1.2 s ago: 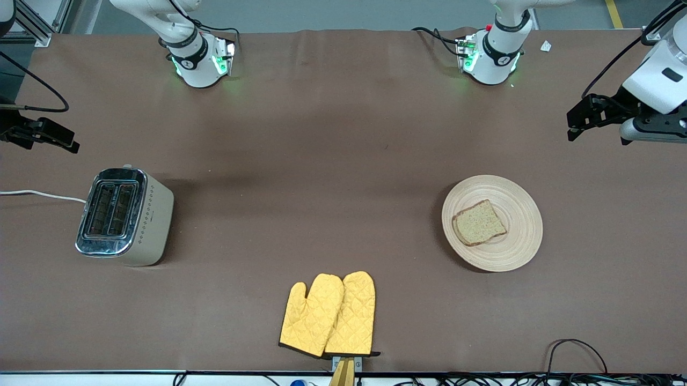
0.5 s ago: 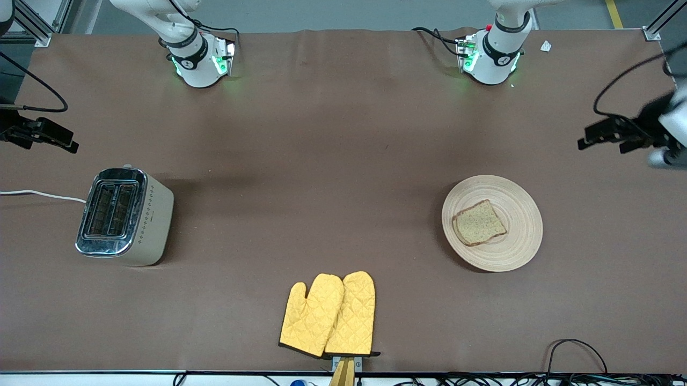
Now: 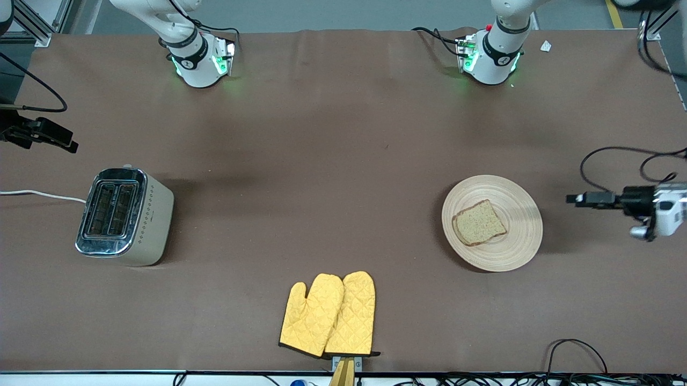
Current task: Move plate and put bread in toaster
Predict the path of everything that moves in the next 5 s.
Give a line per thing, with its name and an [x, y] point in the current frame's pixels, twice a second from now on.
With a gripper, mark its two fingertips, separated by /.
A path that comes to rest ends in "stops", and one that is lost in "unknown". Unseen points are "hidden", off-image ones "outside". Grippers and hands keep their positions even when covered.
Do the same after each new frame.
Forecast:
round wooden plate: [492, 223] [492, 223] [487, 224] [475, 227] [462, 229] [392, 221] [315, 211] [272, 206] stops
slice of bread: [479, 223] [479, 223] [474, 224] [461, 227] [448, 229] [380, 221] [304, 212] [261, 207] stops
robot's left gripper: [566, 200]/[574, 204] [541, 219]/[545, 223] [538, 224]/[540, 227] [537, 226]/[537, 227] [520, 232]/[520, 233] [408, 233]/[408, 233] [321, 211]/[323, 211] [314, 211]/[318, 212] [373, 236]/[386, 239] [464, 236]/[475, 241] [518, 227]/[542, 238]
robot's right gripper: [33, 145]/[75, 149] [33, 145]/[75, 149] [33, 145]/[75, 149] [33, 145]/[75, 149] [33, 144]/[75, 149] [33, 144]/[75, 148] [92, 178]/[126, 180] [179, 206]/[209, 205] [223, 219]/[250, 218] [227, 221]/[249, 220] [228, 214]/[250, 214]

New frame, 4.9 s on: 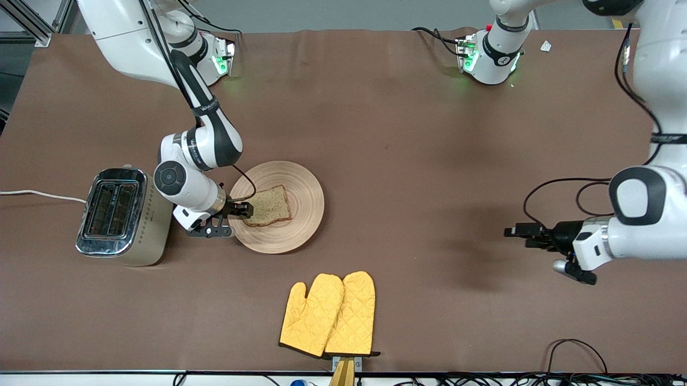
robot's left gripper: [505, 233]/[524, 243] [559, 196]/[594, 207] [600, 166]/[649, 176] [604, 157]/[656, 166] [588, 150]/[640, 154] [589, 153]/[637, 156] [588, 147]/[636, 151] stops
robot's right gripper: [227, 215]/[249, 215] [229, 210]/[251, 210] [231, 210]/[253, 210] [236, 208]/[256, 209] [245, 208]/[256, 208] [249, 208]/[252, 208] [198, 200]/[203, 200] [99, 179]/[104, 179] [68, 178]/[73, 180] [88, 190]/[92, 191] [88, 196]/[107, 204]

